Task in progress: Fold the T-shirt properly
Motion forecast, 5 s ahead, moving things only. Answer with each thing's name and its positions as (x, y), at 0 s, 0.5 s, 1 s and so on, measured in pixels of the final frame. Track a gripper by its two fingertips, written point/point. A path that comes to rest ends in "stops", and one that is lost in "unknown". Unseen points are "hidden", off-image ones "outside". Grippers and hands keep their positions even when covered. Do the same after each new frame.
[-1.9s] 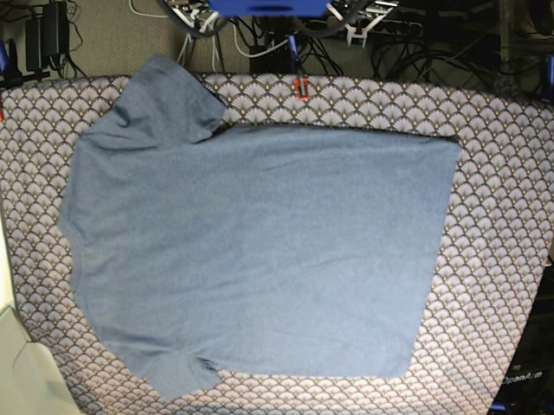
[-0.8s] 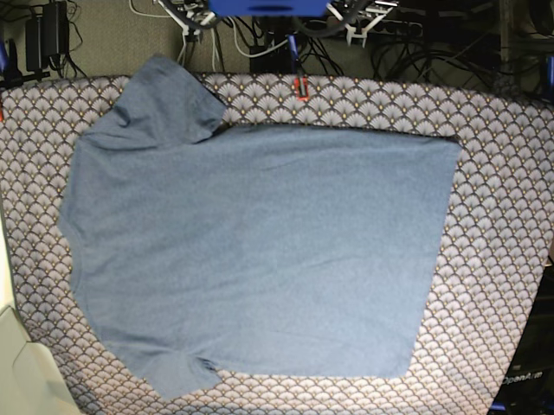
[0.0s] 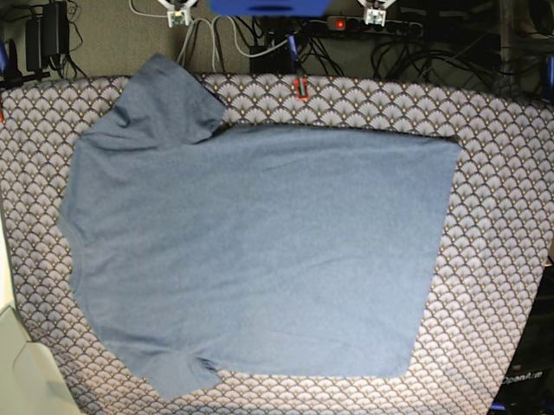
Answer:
robot's left gripper: (361, 4)/(360, 4) (394, 34)/(393, 34) (412, 65)/(395, 64) (425, 94)/(400, 92) (434, 95)/(409, 94) (445, 100)/(421, 100) (446, 100)/(421, 99) (462, 108)/(437, 108) (463, 118)/(431, 120) (466, 140)/(435, 144) (476, 142)/(449, 150)
robot's right gripper: (195, 3)/(194, 3) (170, 20)/(168, 21) (152, 79)/(133, 82) (131, 116)/(113, 119) (125, 102)/(108, 103) (132, 95)/(115, 96) (138, 98)/(133, 98) (128, 106)/(126, 106) stops

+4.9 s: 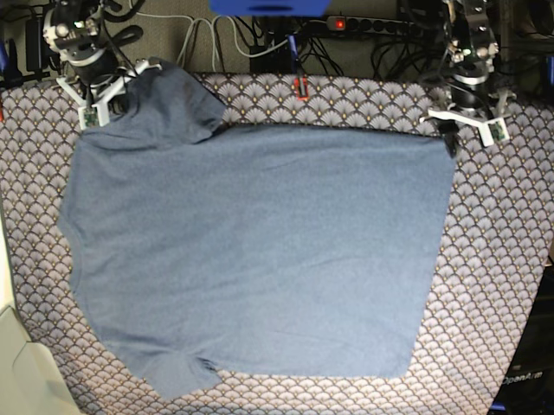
blue T-shirt: (246, 239) (246, 239) (246, 239) (246, 240) (246, 242) (246, 249) stops
robot's left gripper: (479, 148)/(451, 156) (474, 148)/(447, 157) (466, 149)/(439, 157) (453, 153)/(450, 154) (459, 171)/(458, 171) (455, 195)/(453, 196) (455, 209)/(454, 209) (455, 203)/(454, 203) (454, 197)/(453, 197) stops
robot's right gripper: (126, 110)/(125, 110) (126, 110)/(125, 110) (127, 109)/(125, 110) (127, 110)/(125, 110) (117, 130)/(115, 130) (101, 185)/(100, 185) (94, 189)/(92, 189) (126, 168)/(106, 172) (135, 164)/(116, 169) (126, 167)/(123, 168) (121, 183)/(119, 184)

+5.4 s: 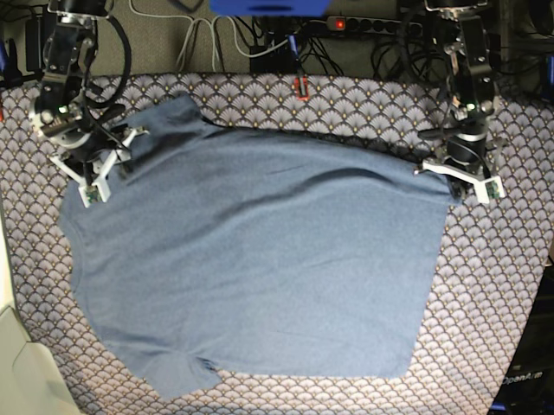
blue T-shirt: (246, 249) (246, 249) (245, 251) (244, 264) (243, 285) (243, 287) (242, 289) (241, 292) stops
robot's left gripper: (454, 197)/(453, 197) (454, 197)/(453, 197) (454, 196)/(453, 197) (457, 204)/(456, 205) (467, 240)/(465, 241) (460, 240)/(458, 241) (441, 267)/(439, 268) (441, 291)/(439, 291) (442, 300)/(440, 300) stops
robot's right gripper: (130, 169)/(111, 175) (136, 159)/(113, 165) (126, 162)/(125, 162) (117, 188)/(116, 189) (105, 227)/(103, 228) (107, 262)/(105, 262) (118, 284)/(117, 284) (128, 291)/(127, 291) (125, 303)/(123, 304) (136, 306)/(135, 307) (139, 310)/(138, 311)

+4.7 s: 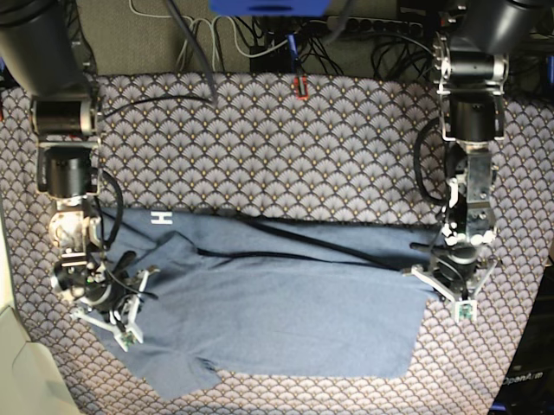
robot's left gripper: (442, 299)/(440, 299) (449, 298)/(434, 300) (444, 280)/(423, 281) (447, 253)/(405, 254) (448, 241)/(407, 245) (455, 240)/(416, 247) (440, 239)/(423, 242) (433, 241)/(431, 242) (434, 240)/(432, 241) (435, 240)/(433, 240) (441, 229)/(439, 230)
robot's right gripper: (138, 307)/(137, 308) (139, 311)/(137, 312) (134, 293)/(114, 305) (119, 264)/(98, 277) (112, 252)/(90, 265) (108, 252)/(87, 264) (87, 253)/(65, 264) (83, 219)/(62, 228) (95, 207)/(74, 216) (78, 210)/(77, 211) (71, 208)/(69, 209)

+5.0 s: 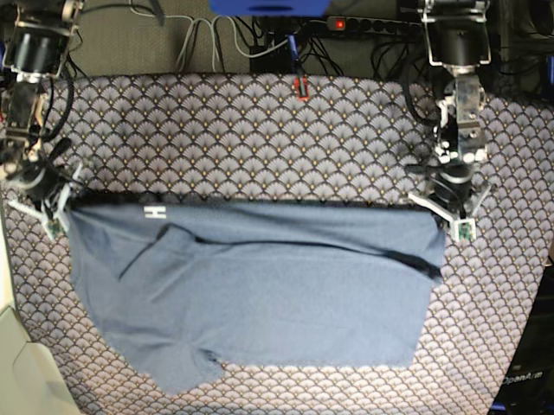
blue T-shirt: (244, 286) (246, 258) (247, 230) (249, 215) (251, 203) stops
robot's left gripper: (441, 229)/(439, 230) (442, 197)/(439, 197) (452, 163)/(450, 163) (451, 135)/(449, 135) (465, 129)/(463, 129) (470, 128)/(457, 128) (485, 127)/(448, 128) (514, 183)/(475, 190) (479, 275)/(441, 282) (466, 286)/(430, 294) (465, 286)/(429, 294)
robot's right gripper: (71, 208)/(69, 209) (65, 176)/(64, 177) (60, 142)/(59, 142) (67, 120)/(65, 121) (65, 112)/(63, 113) (66, 111)/(64, 112) (62, 102)/(44, 112) (37, 173)/(17, 180) (89, 265)/(71, 273) (110, 278)/(93, 283) (109, 266)/(93, 271)

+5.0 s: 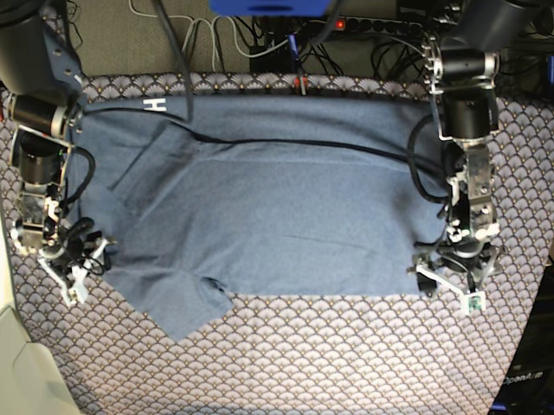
blue T-shirt: (251, 200) (251, 200) (251, 200) (251, 200) (251, 200) (251, 200) (251, 200) (251, 199) (255, 182) (255, 171) (251, 157)
robot's left gripper: (465, 286)/(429, 294) (466, 278)/(430, 285) (464, 285)/(430, 293) (451, 279)/(417, 285) (447, 277)/(413, 283) (432, 276)/(416, 278) (425, 278)/(424, 278) (425, 283)/(423, 284) (446, 253)/(445, 253) (448, 244)/(447, 244) (458, 197)/(457, 198)
robot's right gripper: (109, 266)/(93, 271) (112, 260)/(96, 264) (111, 260)/(109, 260) (111, 260)/(109, 260) (112, 260)/(110, 260) (112, 260)/(110, 261) (112, 263)/(110, 263) (104, 262)/(102, 263) (94, 236)/(92, 237) (89, 215)/(87, 216) (70, 182)/(68, 183)

